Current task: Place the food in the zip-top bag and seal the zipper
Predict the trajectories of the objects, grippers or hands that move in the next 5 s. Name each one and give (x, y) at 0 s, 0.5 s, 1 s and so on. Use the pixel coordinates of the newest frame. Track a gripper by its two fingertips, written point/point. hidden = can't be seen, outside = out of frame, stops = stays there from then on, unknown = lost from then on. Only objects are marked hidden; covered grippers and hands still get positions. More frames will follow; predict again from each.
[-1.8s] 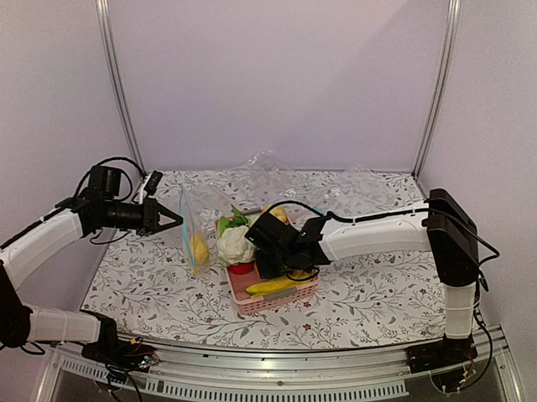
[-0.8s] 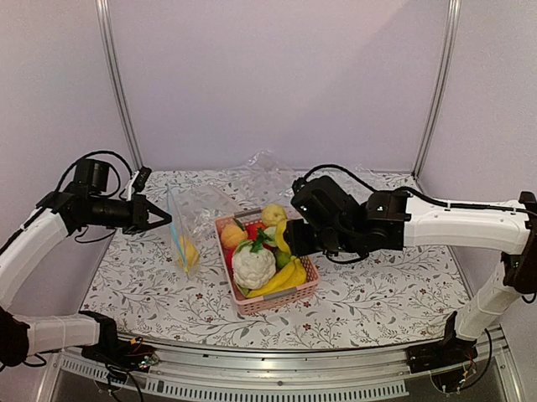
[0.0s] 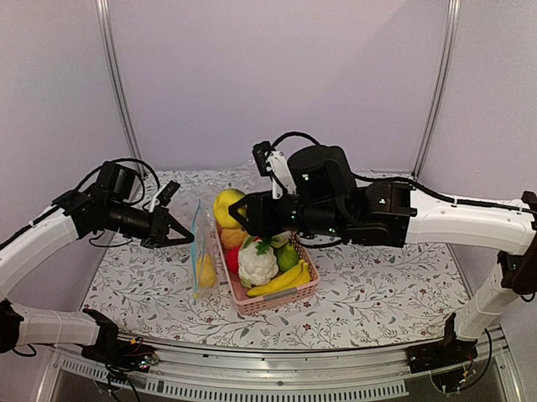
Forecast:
bright yellow lemon: (206, 271) (213, 274) (213, 275) (207, 278) (200, 277) (205, 273) (202, 269) (204, 275) (206, 282) (201, 274) (202, 275)
yellow-green mango: (230, 209) (208, 217) (200, 224) (203, 227) (216, 233) (214, 238) (206, 248) (207, 253) (206, 254) (196, 245) (196, 245)
robot's left gripper: (193, 239)/(193, 239) (196, 238)/(196, 238) (198, 240)/(198, 240) (197, 240)/(197, 240) (197, 236)/(197, 236) (199, 233)/(199, 233) (201, 231)/(201, 231) (201, 232)/(201, 232) (196, 240)/(196, 240) (187, 230)/(187, 230) (185, 230)/(185, 230)
robot's right gripper: (231, 210)/(248, 207) (208, 218)/(224, 214) (199, 225)/(215, 222) (203, 227)/(220, 225) (216, 233)/(233, 230) (213, 238)/(229, 234) (204, 240)/(223, 236) (203, 239)/(229, 233) (208, 243)/(234, 234) (246, 228)/(272, 222) (272, 235)/(298, 229)

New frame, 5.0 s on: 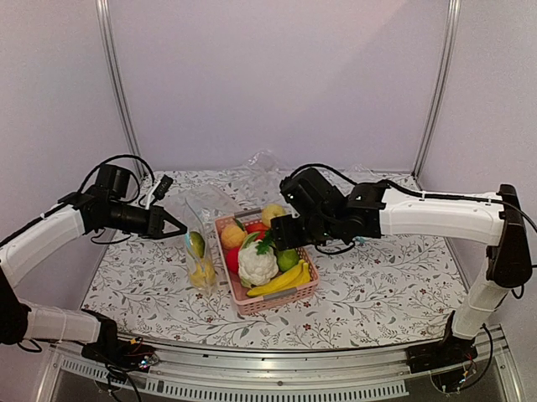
yellow-green mango: (196, 245) (196, 245) (196, 246) (196, 246) (197, 246) (203, 247) (204, 245) (205, 245) (205, 245) (204, 249) (205, 250)
white cabbage with green leaves: (273, 241) hidden hidden hidden hidden (283, 194) (242, 197) (215, 206) (208, 212) (208, 221) (207, 233)
robot's left gripper: (185, 230)/(185, 230) (185, 230)/(185, 230) (186, 231)/(186, 231) (186, 231)/(186, 231) (186, 231)/(186, 231) (193, 233)/(193, 233) (197, 231)/(197, 231) stops
robot's right gripper: (272, 235)/(298, 229) (257, 236)/(282, 228) (262, 241)/(281, 235) (271, 239)/(276, 237) (283, 221)/(283, 221) (294, 201)/(294, 201) (250, 198)/(251, 198) (218, 207)/(219, 207) (210, 216)/(211, 216) (210, 225)/(210, 225) (205, 240)/(205, 240)

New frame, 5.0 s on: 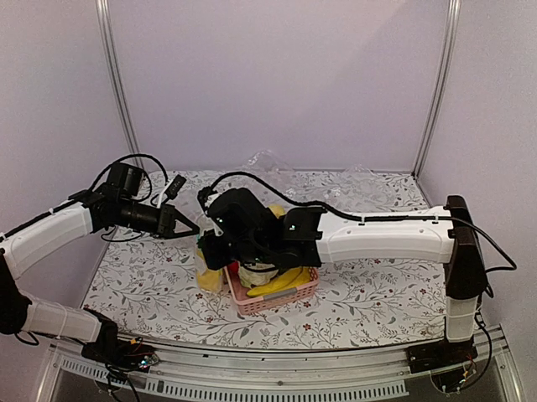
bright yellow lemon: (210, 278) (206, 277) (203, 276) (205, 277) (209, 279) (207, 278) (197, 276) (195, 278) stops
yellow-green mango: (205, 250) (198, 250) (191, 249) (202, 251) (205, 252) (203, 251) (195, 248) stops
white cabbage with green leaves: (207, 234) (208, 238) (209, 242) (211, 245) (213, 248) (213, 251) (206, 257) (201, 256) (200, 251) stops
robot's right gripper: (206, 242)/(206, 242) (220, 254)/(220, 254) (216, 254)/(220, 253) (209, 254)/(223, 248) (210, 235)/(224, 231) (209, 248)/(218, 245) (213, 260)/(221, 258) (210, 257)/(223, 254) (236, 219)/(261, 213) (277, 240)/(297, 236) (284, 247)/(301, 244)

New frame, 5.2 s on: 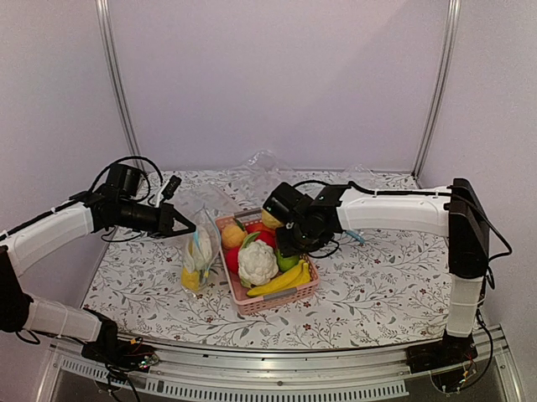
bright yellow lemon: (192, 278) (192, 278) (194, 278) (200, 279) (203, 283) (199, 282) (180, 269) (177, 267) (183, 270) (185, 267) (182, 259)
white cabbage with green leaves: (200, 251) (200, 251) (202, 251) (210, 251) (211, 259) (210, 260) (198, 262) (197, 262) (201, 263) (204, 260) (203, 255)
green pear: (287, 257) (288, 252) (282, 242) (246, 226) (209, 246) (224, 248) (215, 262) (210, 261) (208, 251) (205, 242) (203, 235)
robot's left gripper: (194, 228)/(194, 228) (194, 228)/(194, 228) (195, 228)/(195, 228) (201, 231)/(201, 231) (203, 233)/(203, 233) (203, 233)/(203, 233) (204, 235)/(204, 235) (204, 235)/(204, 235) (204, 234)/(204, 234) (207, 231)/(207, 231) (214, 224)/(214, 224)
robot's right gripper: (285, 247)/(300, 245) (286, 249)/(294, 248) (290, 227)/(298, 226) (249, 213)/(256, 212) (217, 241)/(224, 239) (229, 238)/(236, 235) (215, 255)/(222, 253) (213, 258)/(219, 256) (215, 249)/(221, 248) (213, 232)/(219, 232) (210, 225)/(216, 226)

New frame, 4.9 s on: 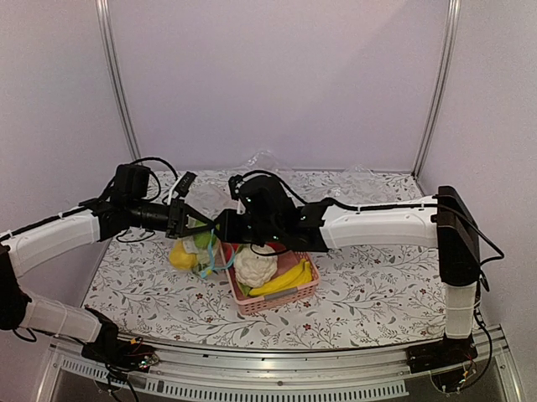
clear zip-top bag with blue zipper: (200, 245) (200, 247) (200, 250) (200, 254) (200, 264) (198, 269) (194, 270) (196, 239) (237, 200) (249, 202) (250, 202)
bright yellow lemon: (182, 258) (183, 265) (184, 272) (185, 279) (185, 288) (184, 290) (181, 291) (196, 268) (246, 231) (259, 231) (260, 231)
yellow-green mango: hidden hidden hidden hidden hidden hidden hidden hidden (265, 203) (281, 208) (282, 208)
white cabbage with green leaves: (203, 255) (205, 255) (207, 255) (209, 257) (209, 267) (208, 271) (205, 272) (208, 245) (245, 207) (259, 209) (259, 209)
green pear: (204, 234) (201, 239) (199, 243) (196, 248) (196, 257) (196, 262) (191, 263) (189, 240) (230, 192) (249, 193) (250, 192)
robot's left gripper: (214, 226)/(214, 226) (214, 220)/(214, 220) (210, 218)/(210, 218) (201, 228)/(201, 228) (202, 236)/(202, 236) (205, 241)/(205, 241) (203, 247)/(204, 246) (167, 197)/(183, 201) (173, 209)/(186, 218) (197, 228)/(206, 233) (203, 219)/(207, 221)
robot's right gripper: (211, 227)/(217, 228) (206, 224)/(214, 226) (203, 227)/(216, 229) (211, 211)/(231, 212) (216, 239)/(236, 237) (216, 250)/(232, 247) (217, 252)/(218, 252) (206, 210)/(207, 210) (248, 165)/(248, 165) (265, 165)/(266, 165) (265, 166)/(265, 167)

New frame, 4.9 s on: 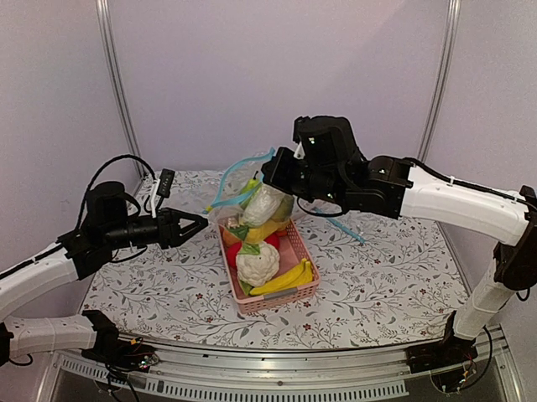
clear zip-top bag with blue zipper: (250, 202) (249, 202) (248, 202) (247, 201) (246, 205) (245, 225) (244, 246) (261, 275) (261, 282) (250, 285) (254, 284)
bright yellow lemon: (260, 231) (259, 231) (258, 231) (257, 231) (253, 233) (243, 253) (233, 273) (236, 301) (235, 306) (221, 300) (220, 296)
yellow-green mango: (282, 208) (281, 208) (280, 207) (280, 207) (276, 211) (267, 239) (258, 268) (271, 304) (269, 310) (250, 308) (248, 305)
white cabbage with green leaves: (259, 209) (259, 209) (258, 208) (256, 208) (255, 210) (255, 229) (256, 249) (270, 281) (271, 288) (259, 294) (259, 296)
green pear: (250, 193) (249, 192) (247, 192) (246, 191) (244, 194) (241, 215) (239, 235) (260, 267) (261, 272) (253, 275) (256, 275)
robot's left gripper: (202, 220)/(207, 222) (205, 221)/(209, 223) (208, 218)/(211, 219) (210, 220)/(213, 221) (210, 218)/(210, 218) (214, 207)/(214, 207) (225, 225)/(225, 225) (239, 246)/(239, 246) (242, 256)/(242, 256) stops
robot's right gripper: (265, 167)/(265, 167) (263, 167)/(264, 167) (262, 167)/(262, 167) (260, 167)/(260, 167) (261, 170)/(261, 170) (281, 159)/(303, 167) (284, 179)/(301, 168) (263, 219)/(266, 201) (252, 241)/(249, 226) (249, 249)/(247, 241) (249, 251)/(248, 246)

